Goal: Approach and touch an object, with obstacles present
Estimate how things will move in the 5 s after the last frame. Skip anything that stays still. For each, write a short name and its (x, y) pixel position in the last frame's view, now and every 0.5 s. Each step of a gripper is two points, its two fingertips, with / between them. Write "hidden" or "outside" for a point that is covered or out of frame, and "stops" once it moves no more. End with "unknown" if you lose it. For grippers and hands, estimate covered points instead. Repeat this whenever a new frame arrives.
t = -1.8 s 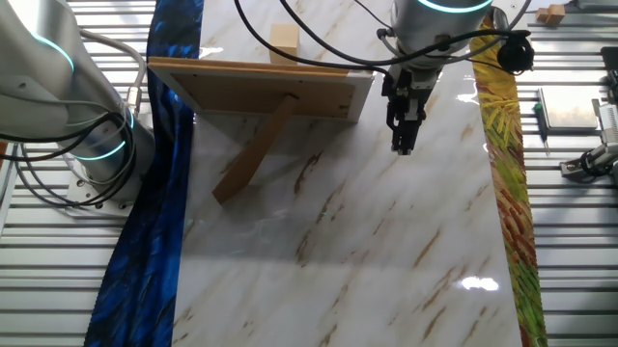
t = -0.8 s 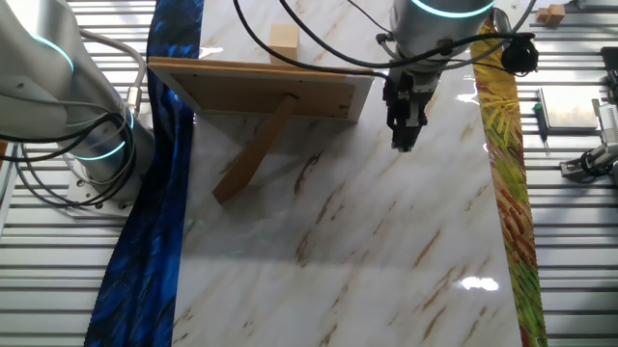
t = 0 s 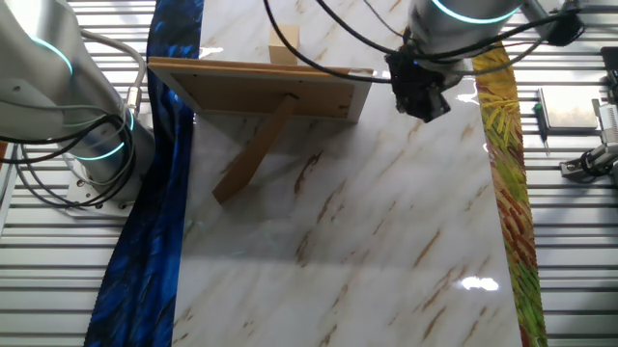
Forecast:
gripper: (399, 104)/(404, 112) (407, 115)/(407, 115) (401, 144)/(401, 144) (387, 169)/(387, 169) (374, 175)/(374, 175) (372, 174)/(372, 174) (372, 173)/(372, 173) (370, 177)/(370, 177) (349, 180)/(349, 180) (347, 187)/(347, 187) (344, 187)/(344, 187)

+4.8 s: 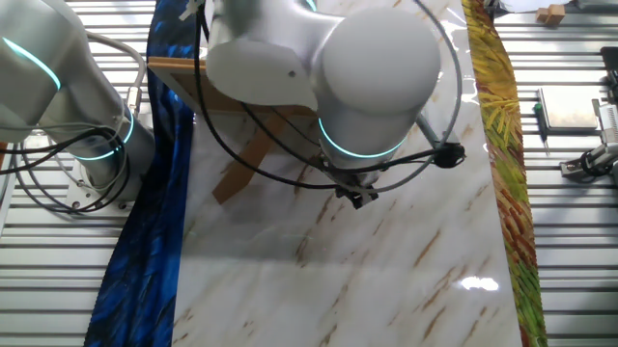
gripper: (343, 187)/(343, 187) (341, 187)/(341, 187) (339, 187)/(339, 187) (339, 187)/(339, 187) (331, 201)/(331, 201) (315, 217)/(315, 217) (303, 220)/(303, 220) (302, 220)/(302, 220) (303, 220)/(303, 220) (302, 220)/(302, 220) (320, 221)/(320, 221)

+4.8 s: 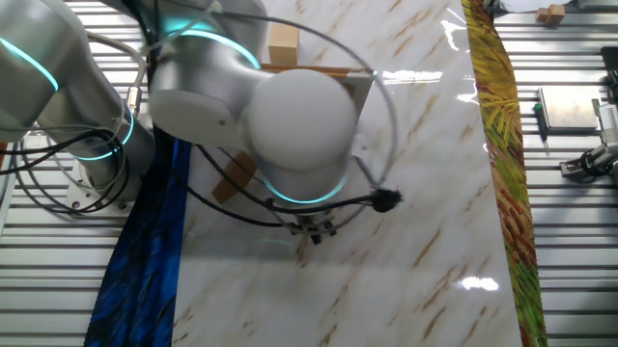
gripper: (311, 221)/(311, 221) (335, 219)/(335, 219) (363, 212)/(363, 212) (378, 200)/(378, 200) (377, 201)/(377, 201) (377, 201)/(377, 201) (377, 201)/(377, 201) (391, 174)/(391, 174) (404, 149)/(404, 149) (409, 127)/(409, 127) (399, 115)/(399, 115)

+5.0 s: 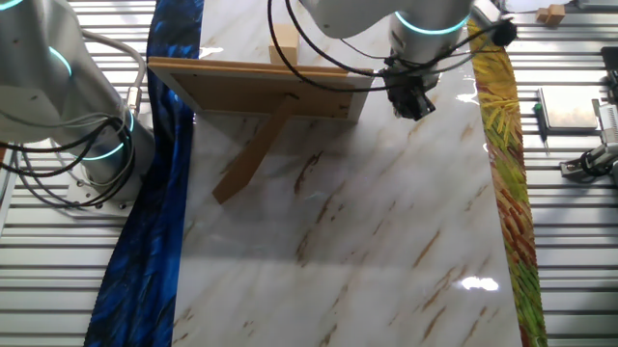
gripper: (399, 115)/(399, 115) (403, 119)/(403, 119) (404, 121)/(404, 121) (404, 120)/(404, 120) (404, 118)/(404, 118) (407, 94)/(407, 94) (402, 84)/(402, 84) (395, 77)/(395, 77) (389, 83)/(389, 83) (390, 82)/(390, 82) (378, 79)/(378, 79)

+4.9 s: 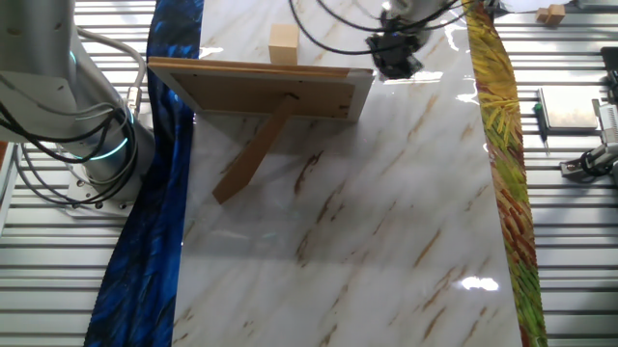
gripper: (383, 81)/(383, 81) (366, 71)/(366, 71) (352, 65)/(352, 65) (353, 64)/(353, 64) (352, 65)/(352, 65) (329, 58)/(329, 58) (317, 53)/(317, 53) (308, 51)/(308, 51) stops

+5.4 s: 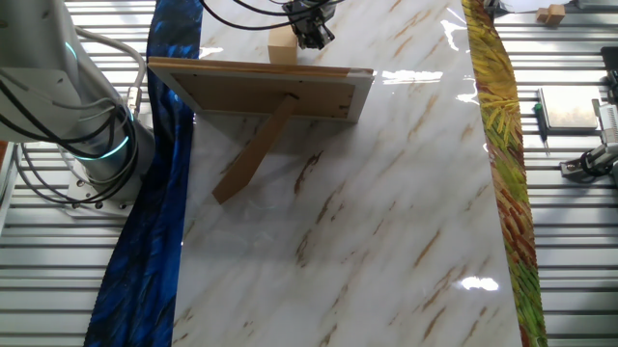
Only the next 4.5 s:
gripper: (304, 49)/(304, 49) (304, 49)/(304, 49) (304, 49)/(304, 49) (304, 49)/(304, 49) (304, 49)/(304, 49) (304, 49)/(304, 49) (311, 48)/(311, 48) (348, 51)/(348, 51) (383, 60)/(383, 60) (385, 61)/(385, 61)

